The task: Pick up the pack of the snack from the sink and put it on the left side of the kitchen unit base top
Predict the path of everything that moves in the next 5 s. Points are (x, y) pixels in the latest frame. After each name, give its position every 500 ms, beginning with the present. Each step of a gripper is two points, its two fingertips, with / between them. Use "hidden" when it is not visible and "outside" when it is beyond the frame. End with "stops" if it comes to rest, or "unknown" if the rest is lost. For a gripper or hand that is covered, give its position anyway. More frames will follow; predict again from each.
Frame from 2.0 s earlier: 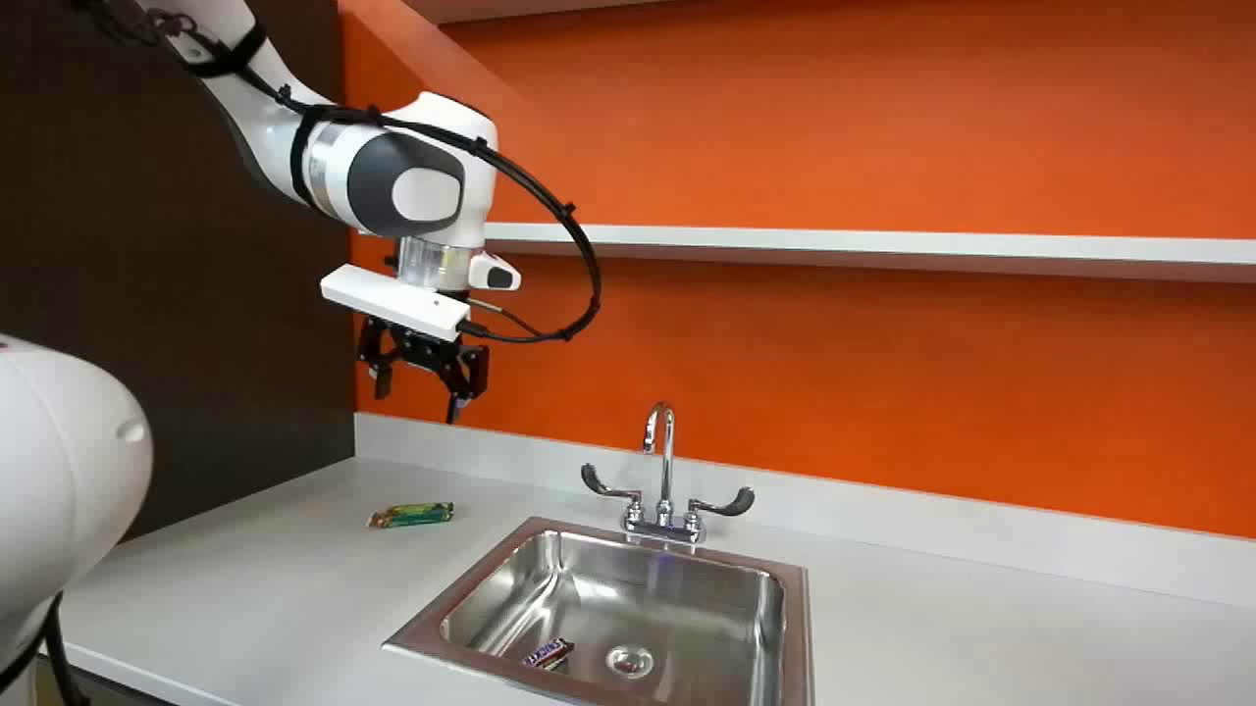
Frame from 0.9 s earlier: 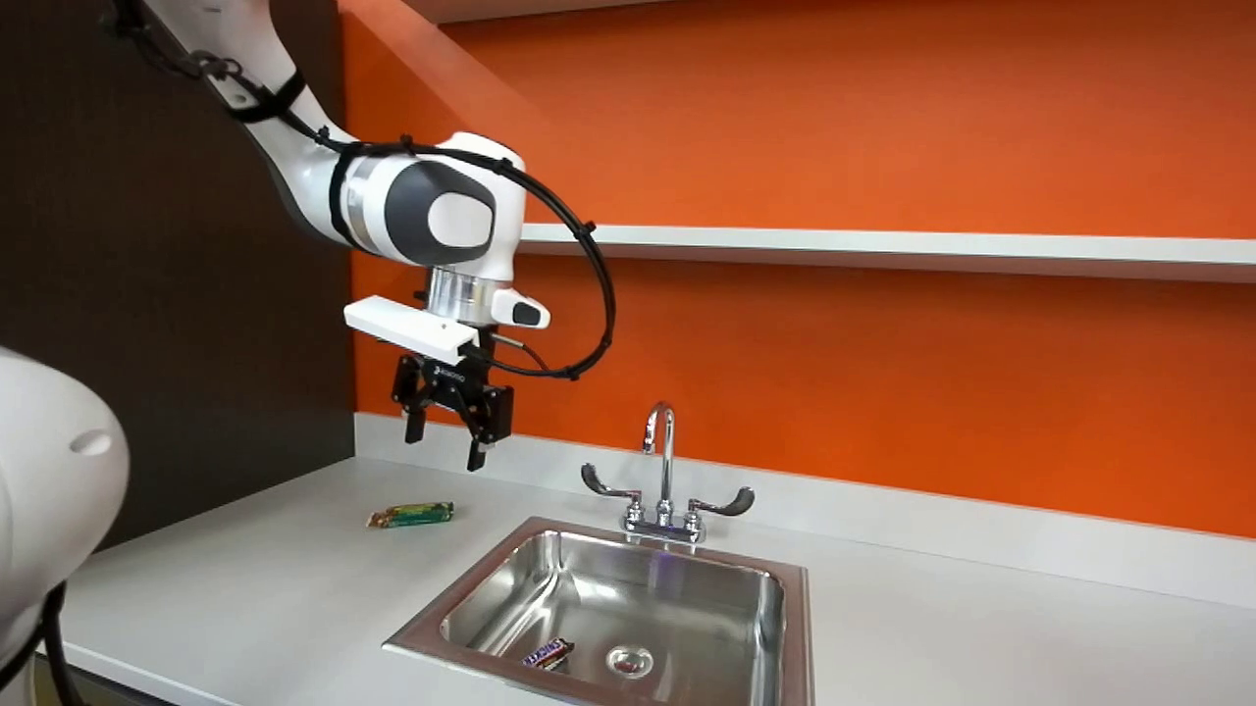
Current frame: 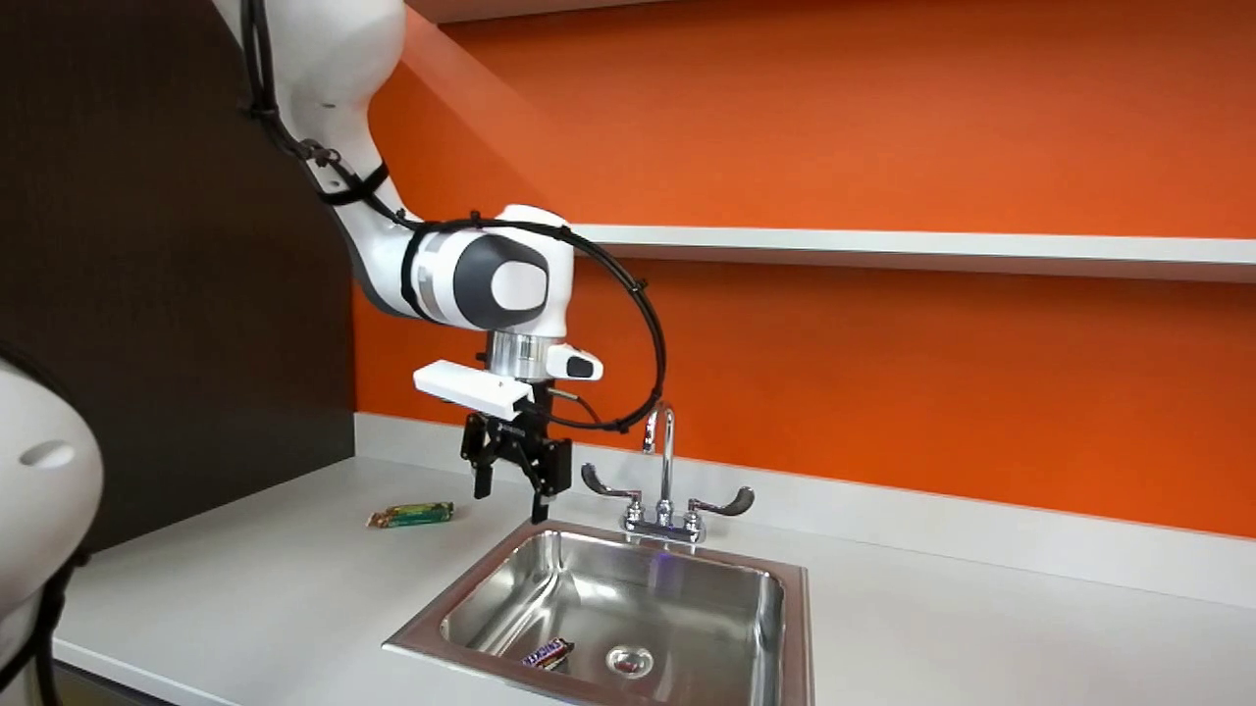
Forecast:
gripper: (539, 520)/(483, 498) (555, 557)/(500, 537) (562, 589)/(509, 569) (565, 616)/(513, 595) (562, 638)/(512, 616) (560, 653)/(511, 631) (560, 653)/(511, 631) (558, 665)/(509, 642) (566, 673)/(517, 650) stops

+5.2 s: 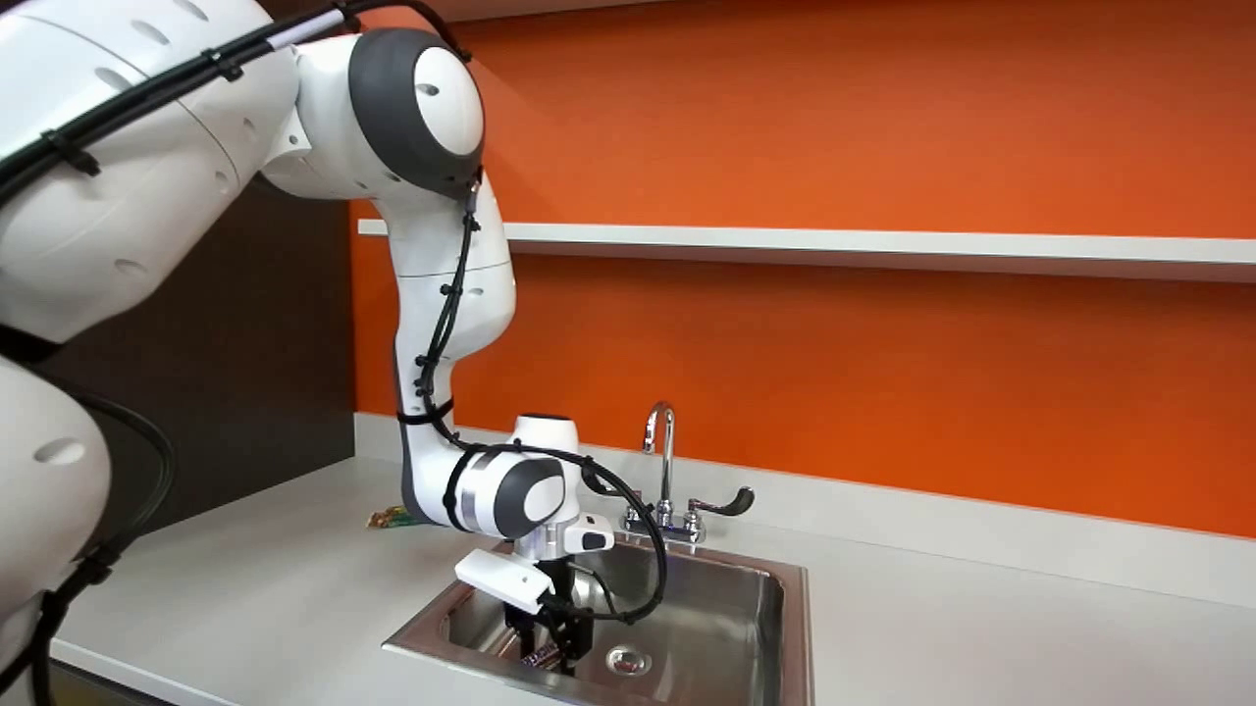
brown Snickers bar: (546, 657) (546, 659) (547, 659) (541, 643) (533, 624) (516, 591) (485, 563) (432, 554) (395, 554) (383, 566) (389, 577)
gripper: (568, 678)/(527, 659) (555, 680)/(542, 674) (555, 676)/(546, 671) (555, 659)/(545, 655) (552, 625)/(542, 621) (537, 592)/(527, 589) (504, 557)/(494, 555) (448, 544)/(436, 545) (402, 552)/(389, 554) (394, 565)/(381, 567) (406, 566)/(368, 571)

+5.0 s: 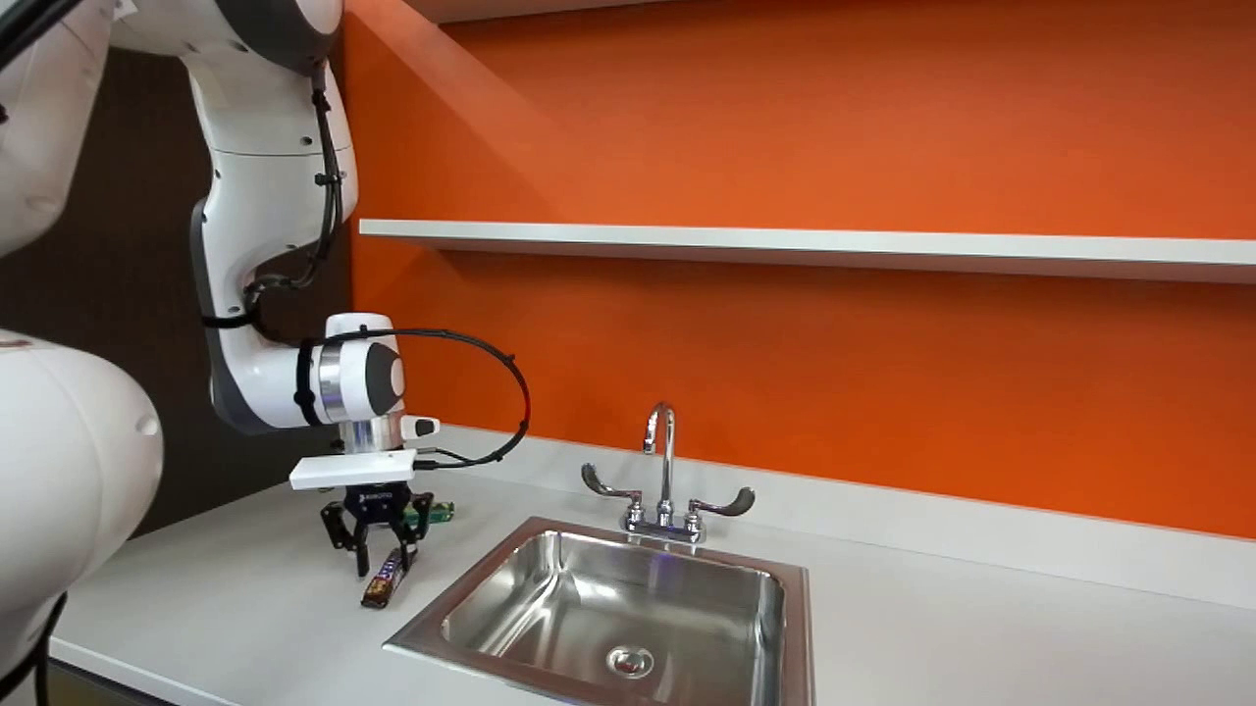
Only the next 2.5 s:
gripper: (406, 566)/(368, 571) (423, 550)/(358, 559) (440, 535)/(379, 537) (442, 546)/(386, 536) (423, 559)/(372, 538) (411, 574)/(355, 553)

